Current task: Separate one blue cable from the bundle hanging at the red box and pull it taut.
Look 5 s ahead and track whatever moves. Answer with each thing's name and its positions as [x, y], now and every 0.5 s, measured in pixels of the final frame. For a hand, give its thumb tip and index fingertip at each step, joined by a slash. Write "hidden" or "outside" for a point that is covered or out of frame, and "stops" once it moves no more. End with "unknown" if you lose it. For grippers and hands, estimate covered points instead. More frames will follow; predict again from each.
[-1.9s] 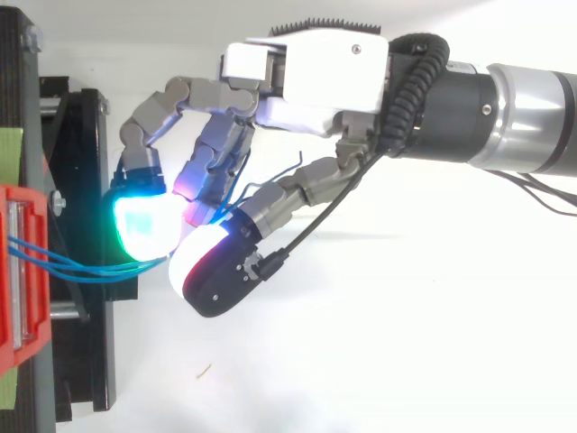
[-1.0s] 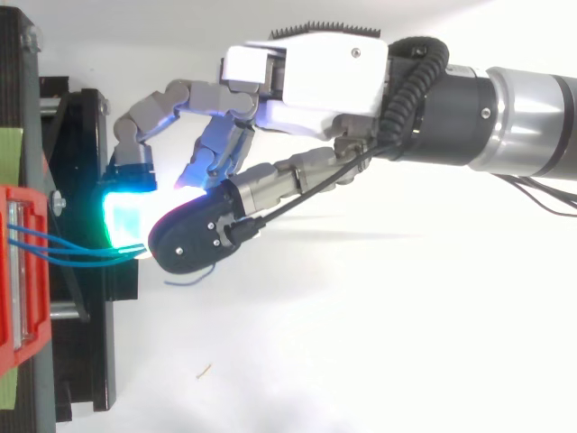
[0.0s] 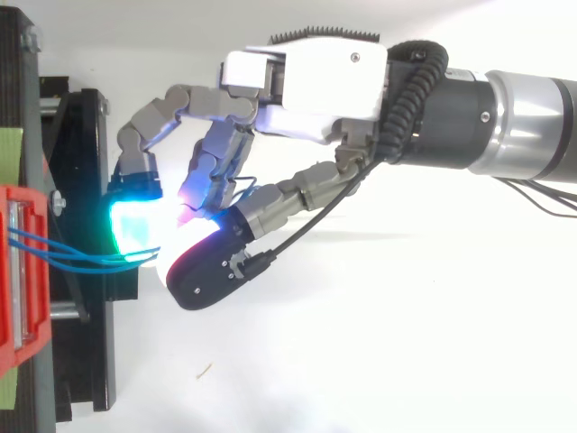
blue cable: [141, 261] [141, 262] [144, 261] [144, 260] [142, 261] [138, 265] [135, 269] [136, 270] [137, 271] [140, 270] [141, 274]
blue cable: [138, 264] [139, 266] [144, 264] [144, 263] [142, 264] [138, 272] [134, 278] stops
robot hand with glowing fingertips: [167, 287]/[145, 262] [168, 285]/[145, 263] [179, 297]/[146, 264] [179, 297]/[146, 264] [174, 292]/[147, 264] [172, 290]/[147, 264] [170, 290]/[148, 265] [174, 295]/[148, 267] [177, 299]/[148, 268] [169, 292]/[144, 266] [165, 292]/[141, 271]

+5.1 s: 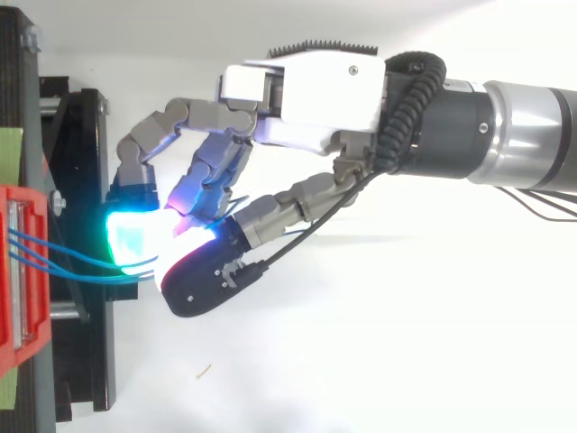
blue cable: [151, 260] [149, 255] [147, 258] [143, 259] [141, 254] [145, 253] [150, 252] [154, 251] [156, 248] [155, 242] [160, 242]
blue cable: [141, 275] [139, 272] [135, 280] [128, 291] [119, 294] [113, 297] stops
blue cable: [139, 280] [137, 280] [133, 289] [126, 301] [117, 303] [112, 308] stops
robot hand with glowing fingertips: [164, 293]/[141, 272] [160, 289]/[139, 269] [166, 295]/[141, 270] [176, 303]/[143, 272] [179, 305]/[141, 272] [168, 298]/[141, 273] [164, 292]/[142, 275] [162, 287]/[144, 277] [161, 280]/[144, 277] [160, 270]/[142, 276] [164, 268]/[147, 274]

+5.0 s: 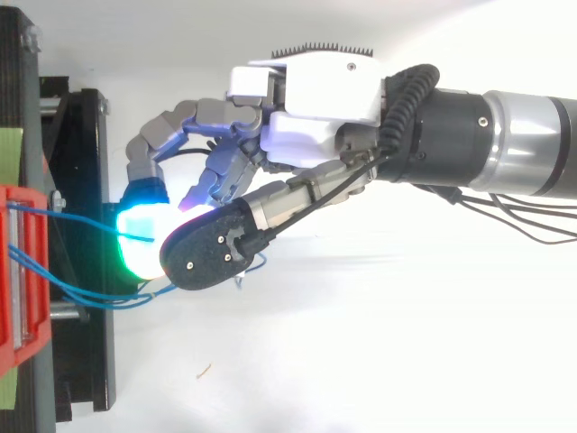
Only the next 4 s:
blue cable: [160, 242] [168, 251] [176, 261] [190, 259] [205, 255] [206, 265] stops
robot hand with glowing fingertips: [164, 268]/[147, 274] [179, 279]/[163, 278] [194, 291]/[179, 283] [224, 290]/[210, 277] [256, 286]/[241, 271] [255, 297]/[239, 281] stops

